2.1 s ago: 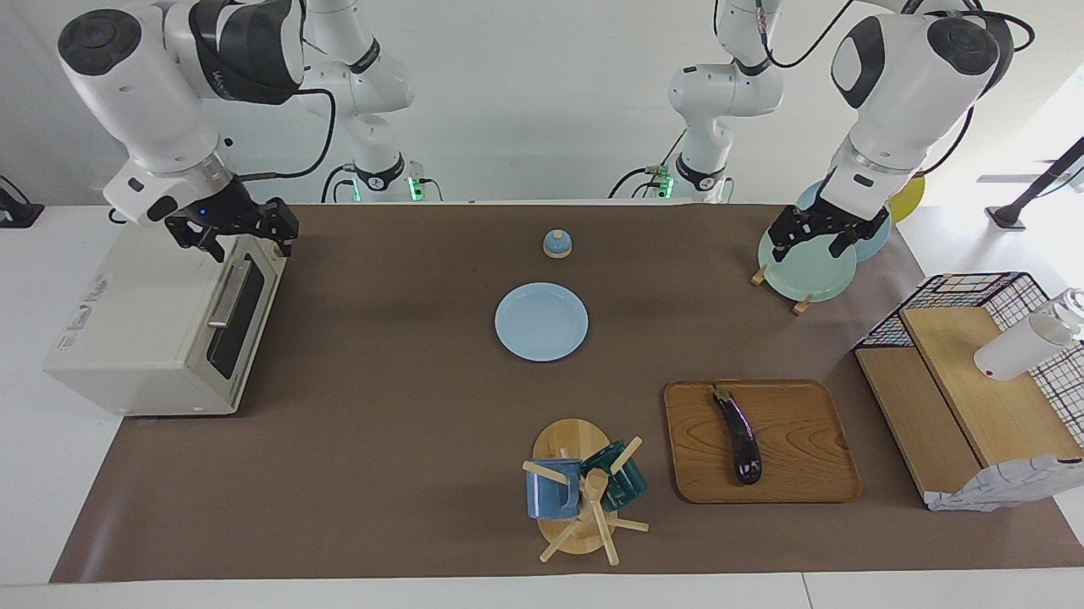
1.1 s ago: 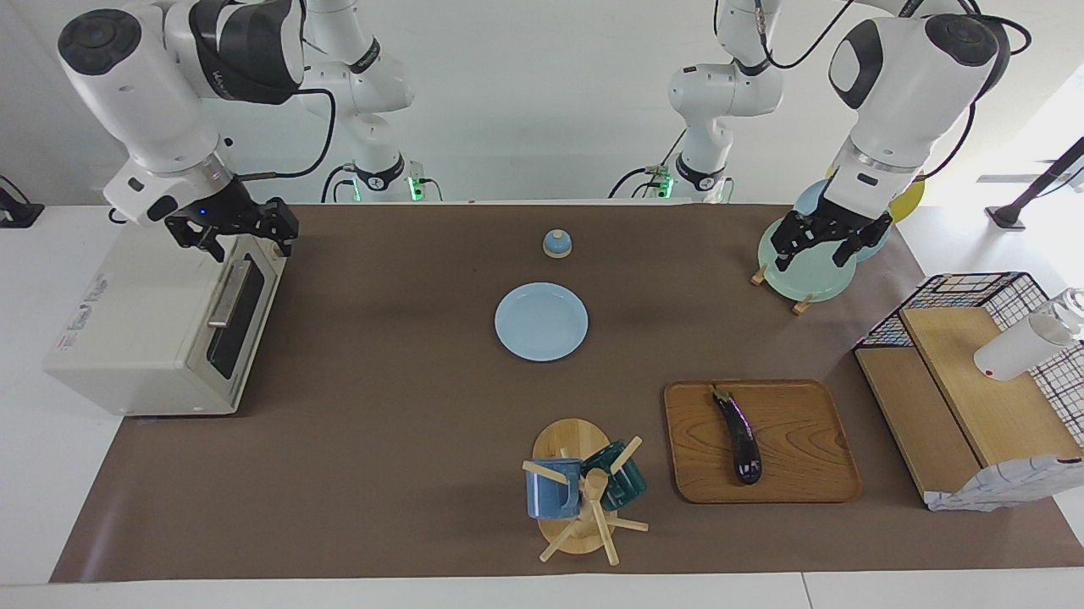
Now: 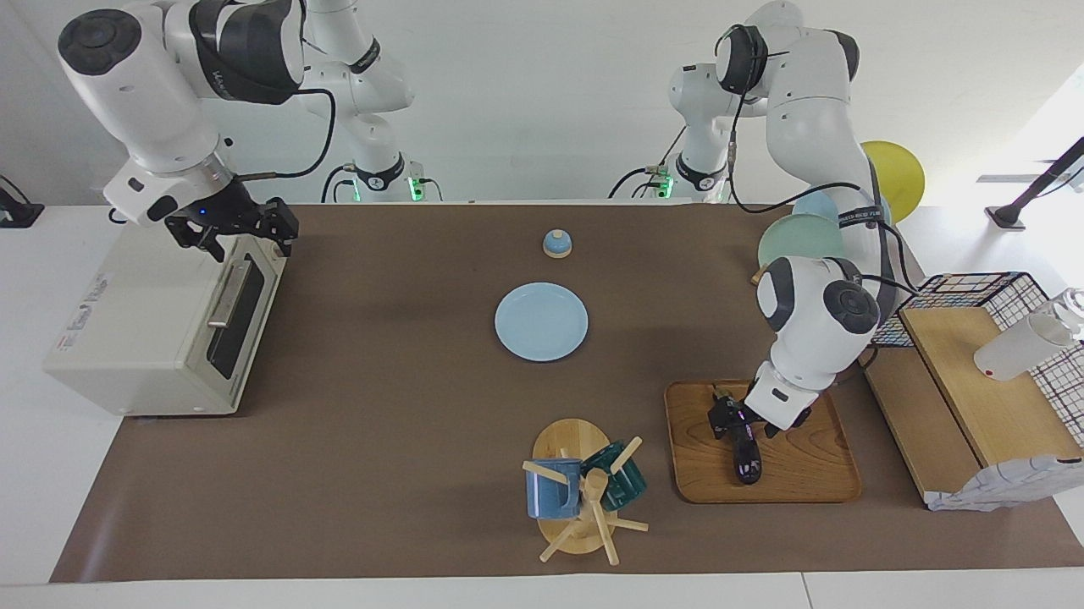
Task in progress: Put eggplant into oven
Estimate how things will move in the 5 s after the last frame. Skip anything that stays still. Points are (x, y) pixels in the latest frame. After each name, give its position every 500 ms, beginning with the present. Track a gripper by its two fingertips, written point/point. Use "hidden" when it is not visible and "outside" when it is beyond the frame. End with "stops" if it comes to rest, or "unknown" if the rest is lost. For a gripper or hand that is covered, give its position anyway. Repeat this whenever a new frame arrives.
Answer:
purple eggplant: (740, 436) (740, 435) (739, 434) (735, 396) (663, 349) (574, 316) (553, 302) (544, 300) (548, 304) (555, 302) (547, 306)
oven door with glass window: (239, 318) (239, 318) (239, 318) (239, 318) (239, 318) (239, 318) (239, 318) (241, 320) (259, 325) (280, 334) (291, 340)
robot's left gripper: (722, 436)/(770, 434) (718, 438)/(764, 440) (729, 438)/(748, 439) (740, 392)/(759, 393) (656, 352)/(675, 351) (560, 320)/(578, 319) (544, 310)/(560, 309) (533, 308)/(549, 308) (526, 308)/(562, 307) (588, 323)/(632, 318) (693, 327)/(741, 322)
robot's right gripper: (222, 257)/(285, 252) (222, 257)/(285, 252) (222, 257)/(285, 252) (225, 252)/(286, 247) (245, 272)/(272, 270) (234, 289)/(234, 289) (231, 290)/(231, 290) (239, 292)/(239, 292) (286, 308)/(286, 308) (328, 339)/(328, 339) (341, 354)/(342, 354)

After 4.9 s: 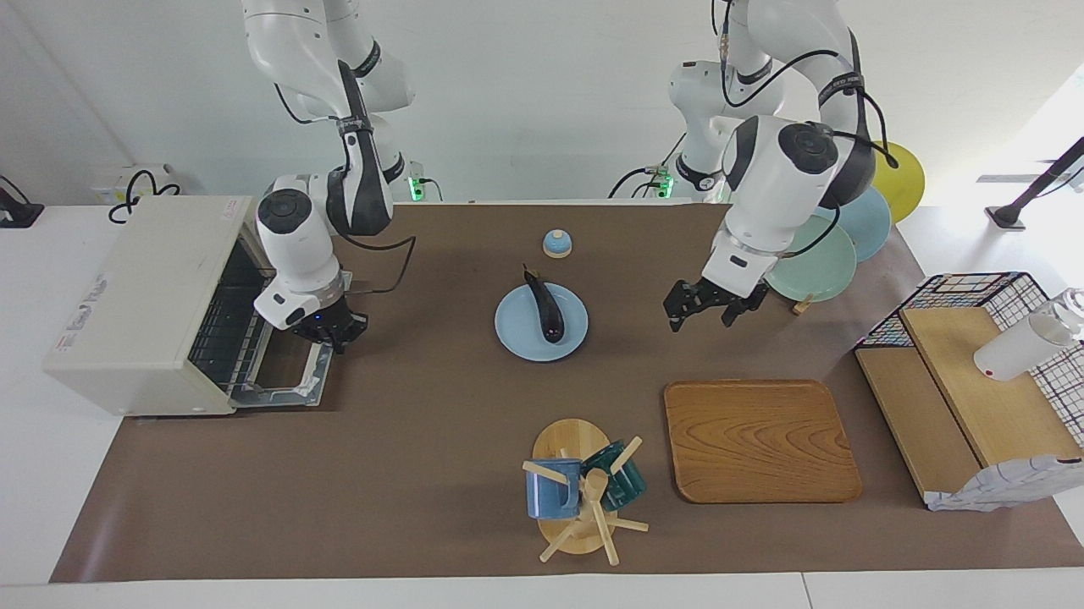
purple eggplant: (545, 306) (552, 303) (554, 303) (554, 303) (554, 303) (554, 303) (554, 303) (554, 303) (546, 303) (497, 310) (342, 340)
light blue plate: (542, 321) (542, 321) (542, 321) (542, 321) (542, 321) (542, 321) (542, 321) (542, 321) (534, 323) (494, 322) (348, 334)
robot's left gripper: (678, 330)/(725, 324) (738, 283)/(789, 279) (737, 254)/(789, 250) (745, 251)/(797, 248) stops
robot's right gripper: (339, 351)/(340, 351) (349, 359)/(349, 359) (404, 357)/(440, 351) (495, 325)/(545, 318) (572, 318)/(617, 314) (577, 321)/(613, 316) (573, 317)/(599, 314) (573, 317)/(589, 315) (580, 314)/(581, 314) (543, 311)/(544, 311) (403, 322)/(404, 322)

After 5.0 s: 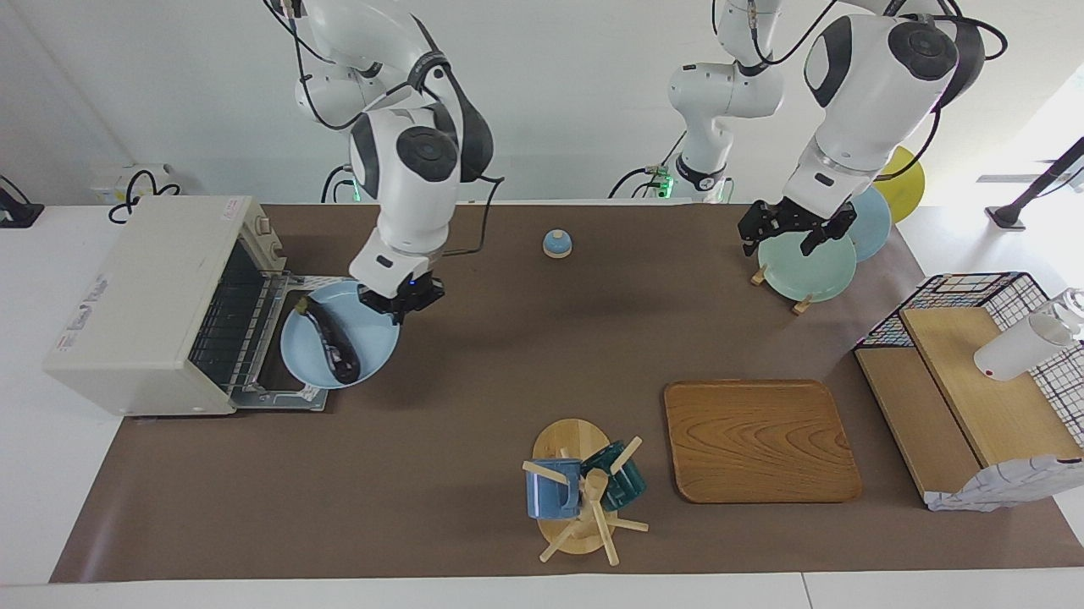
purple eggplant: (332, 342) (264, 341) (236, 328) (237, 321) (237, 321) (237, 321) (237, 321) (237, 321) (237, 321) (237, 321) hidden
light blue plate: (339, 335) (268, 338) (239, 327) (239, 321) (240, 320) (241, 320) (241, 320) (241, 320) (241, 320) (236, 319) (218, 318)
oven door with glass window: (295, 342) (295, 342) (295, 342) (295, 342) (295, 342) (295, 342) (295, 342) (295, 342) (295, 342) (288, 339) (262, 328)
robot's right gripper: (394, 321)/(395, 321) (317, 323)/(318, 323) (290, 313)/(291, 313) (291, 312)/(292, 312) (285, 312)/(301, 310) (303, 311)/(322, 309) (350, 339)/(351, 339) (357, 350)/(358, 350) (351, 347)/(352, 347) (342, 341)/(342, 341) (275, 308)/(275, 308)

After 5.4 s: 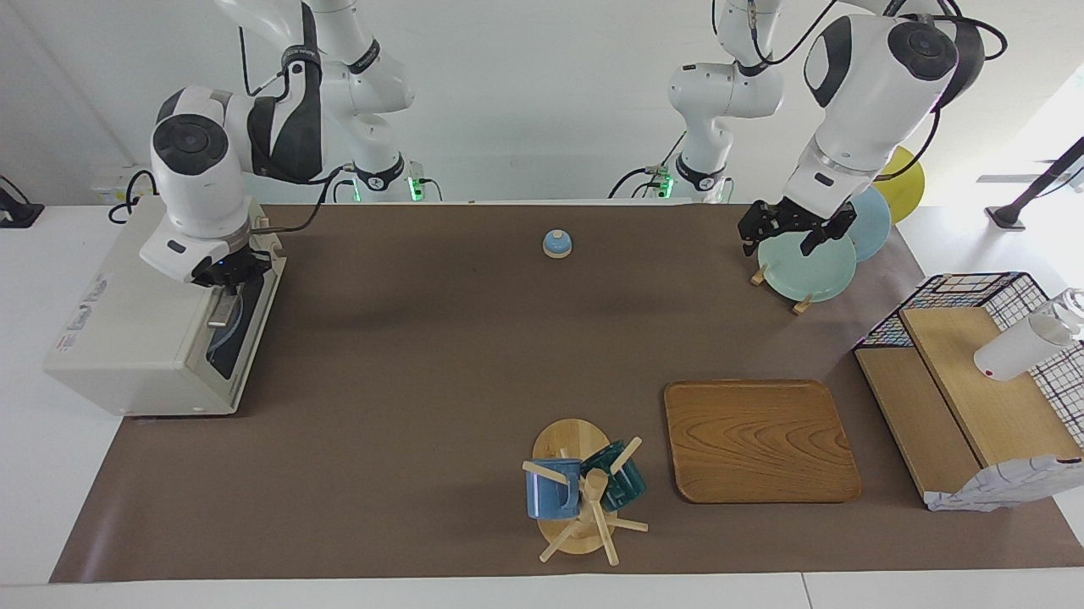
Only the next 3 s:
robot's right gripper: (229, 290)/(230, 290) (254, 263)/(262, 262) (241, 266)/(295, 261) (237, 261)/(297, 257) (237, 250)/(298, 246) (231, 245)/(292, 242) (232, 243)/(293, 239)

